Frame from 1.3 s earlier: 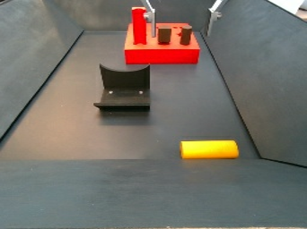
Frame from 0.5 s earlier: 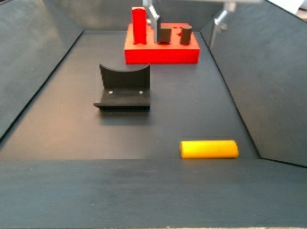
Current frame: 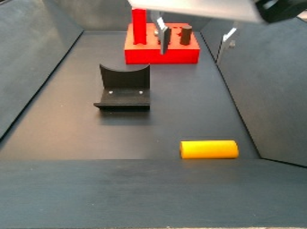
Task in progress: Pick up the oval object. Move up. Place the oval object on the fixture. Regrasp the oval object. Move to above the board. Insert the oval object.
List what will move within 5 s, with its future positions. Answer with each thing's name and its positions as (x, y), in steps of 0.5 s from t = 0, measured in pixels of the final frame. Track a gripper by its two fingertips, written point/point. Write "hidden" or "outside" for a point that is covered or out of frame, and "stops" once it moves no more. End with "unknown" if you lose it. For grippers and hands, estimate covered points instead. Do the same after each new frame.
gripper: (167, 53)/(214, 61) (170, 54)/(211, 68) (163, 61)/(196, 79) (155, 65)/(179, 86) (157, 77)/(178, 101) (161, 89)/(179, 118) (173, 103)/(191, 133) (176, 111)/(194, 141) (178, 114)/(195, 144) (185, 116)/(199, 148) (187, 121)/(199, 153)

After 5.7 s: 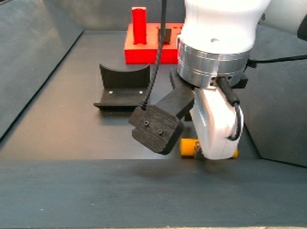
yellow oval peg: (209, 149) (209, 147) (209, 144) (211, 136) (211, 134) (214, 125) (216, 115) (220, 100) (227, 81) (227, 52) (187, 20)
gripper: (188, 122)/(199, 153) (190, 122)/(197, 154) (192, 123)/(196, 154) (193, 131)/(195, 145) (194, 130)/(195, 144) (192, 123)/(193, 137) (196, 110)/(197, 124) (198, 94)/(200, 108) (202, 76)/(205, 90) (200, 49)/(204, 61) (163, 18)/(170, 27)

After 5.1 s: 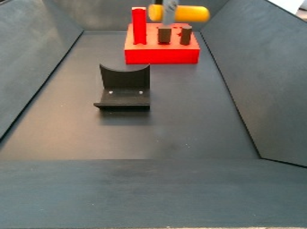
yellow oval peg: (179, 13) (154, 9) (146, 14) (129, 18) (122, 17) hidden hidden hidden hidden (125, 84) (125, 84)
gripper: (156, 14)/(165, 22) (136, 12)/(149, 19) (130, 22)/(148, 28) (116, 28)/(136, 32) (111, 29)/(131, 29) (115, 39)/(134, 39) (118, 66)/(135, 66) (117, 89)/(132, 89) (106, 91)/(140, 91) (101, 71)/(139, 71) (97, 46)/(137, 45)

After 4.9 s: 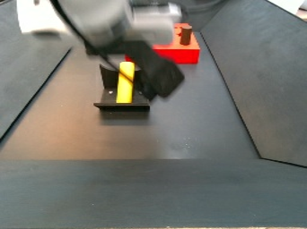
yellow oval peg: (125, 84) (125, 84) (125, 84) (125, 84) (125, 84) (125, 84) (125, 84) (125, 84) (125, 84) (125, 83) (124, 73)
gripper: (98, 51)/(137, 50) (98, 13)/(139, 11) (100, 8)/(140, 5) (100, 10)/(141, 6) (100, 10)/(142, 6) (100, 8)/(143, 5) (99, 6)/(143, 3) (105, 32)/(146, 27) (109, 60)/(145, 56) (109, 77)/(144, 74) (117, 69)/(133, 68)

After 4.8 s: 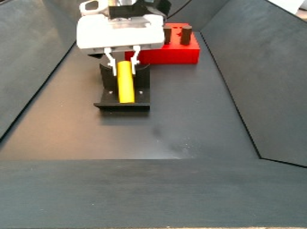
yellow oval peg: (126, 83) (121, 58) (117, 31) (114, 1) hidden hidden hidden hidden hidden (161, 0) (161, 6)
gripper: (118, 77)/(134, 76) (114, 55)/(131, 54) (109, 26)/(128, 26) outside outside outside outside outside outside outside (151, 0)/(161, 1)

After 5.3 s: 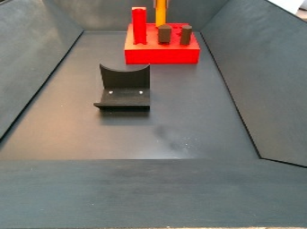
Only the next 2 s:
yellow oval peg: (161, 11) (162, 11) (161, 12) (162, 15) (165, 23)
gripper: (155, 6)/(166, 6) (157, 8)/(168, 8) (155, 8)/(166, 8) (158, 10)/(168, 10) (159, 21)/(169, 21)

